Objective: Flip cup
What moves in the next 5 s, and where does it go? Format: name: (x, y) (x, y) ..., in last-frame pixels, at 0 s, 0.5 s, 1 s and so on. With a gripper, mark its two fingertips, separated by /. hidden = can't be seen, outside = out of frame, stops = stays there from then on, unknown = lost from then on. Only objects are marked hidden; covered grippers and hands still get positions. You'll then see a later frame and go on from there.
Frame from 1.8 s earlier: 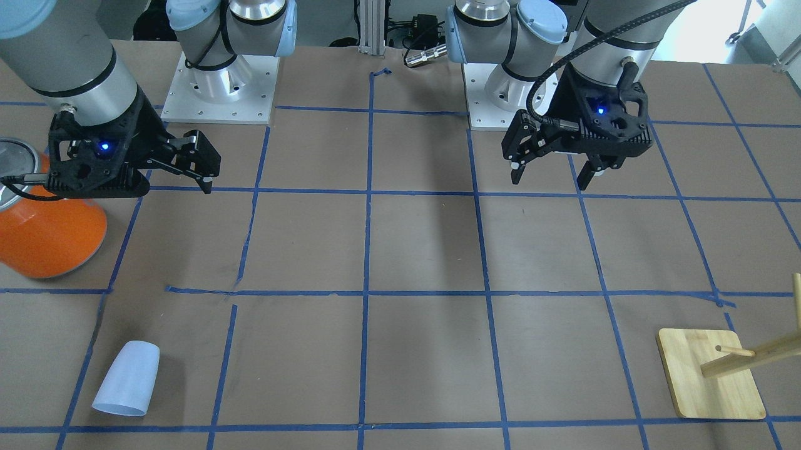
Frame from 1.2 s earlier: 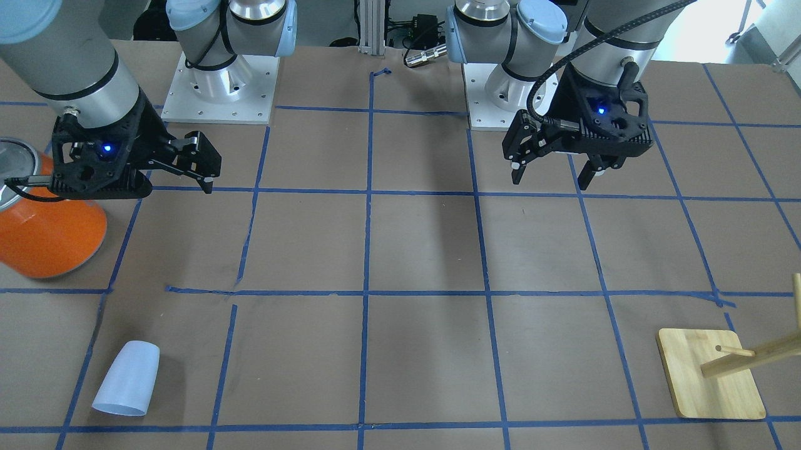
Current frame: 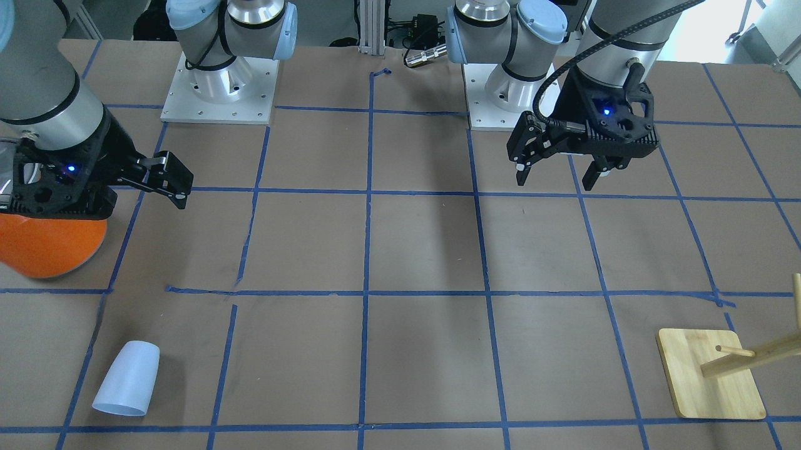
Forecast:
light blue cup: (128, 379) (128, 379) (128, 379) (128, 379) (128, 380) (129, 381) (188, 385) (268, 384) (367, 347) (407, 328) (430, 315)
robot's right gripper: (183, 204)/(118, 203) (178, 218)/(114, 216) (160, 287)/(98, 285) (161, 348)/(104, 346) (165, 373)/(112, 371) (157, 390)/(106, 388) (172, 400)/(123, 402) (294, 367)/(249, 391) (389, 330)/(377, 367) (430, 306)/(439, 339) (432, 301)/(444, 333)

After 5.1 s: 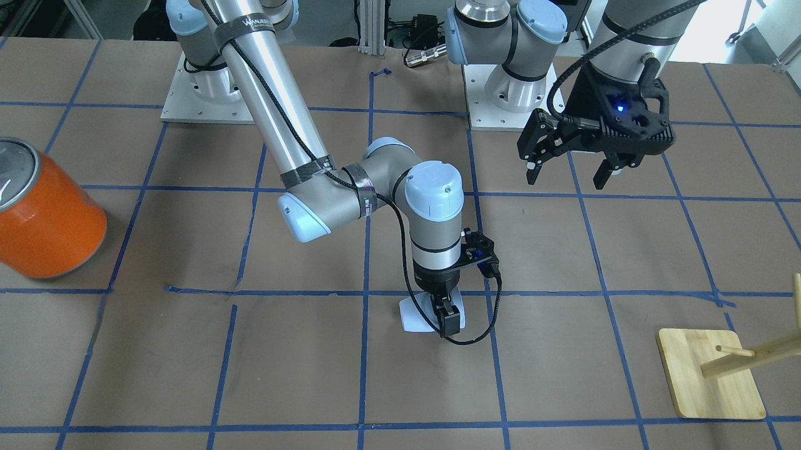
light blue cup: (433, 312) (435, 314) (437, 316) (436, 312) (435, 308) (435, 309) (434, 310) (432, 310) (439, 316) (478, 330) (545, 348)
robot's left gripper: (594, 187)/(532, 183) (613, 214)/(555, 209) (597, 260)/(549, 250) (552, 294)/(517, 279) (496, 291)/(474, 278) (469, 289)/(454, 280) (454, 299)/(441, 290) (434, 304)/(427, 300) (433, 306)/(432, 306) (466, 330)/(464, 330) (549, 345)/(546, 344)
robot's right gripper: (432, 301)/(444, 333) (431, 298)/(445, 335) (428, 298)/(438, 337) (363, 309)/(336, 352) (275, 294)/(214, 316) (207, 253)/(139, 256) (182, 247)/(113, 247) (180, 248)/(112, 247) (179, 245)/(110, 245) (181, 229)/(113, 228) (181, 224)/(112, 223)

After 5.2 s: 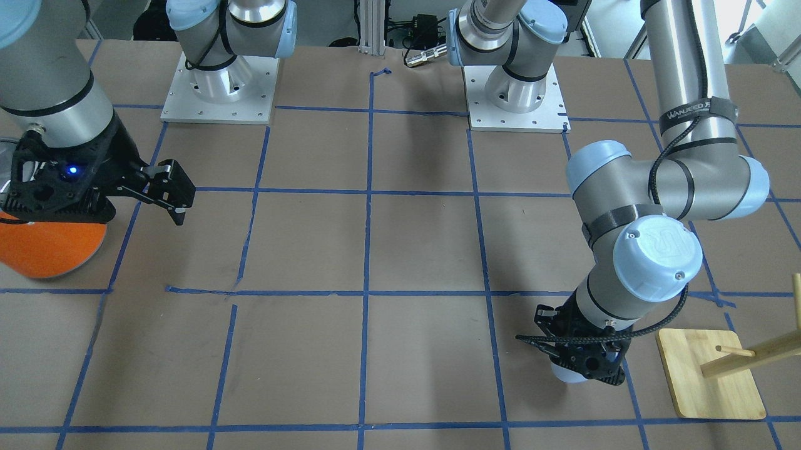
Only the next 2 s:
robot's left gripper: (561, 346)/(558, 345) (560, 345)/(555, 343) (593, 348)/(545, 333) (617, 283)/(554, 267) (605, 195)/(540, 192)

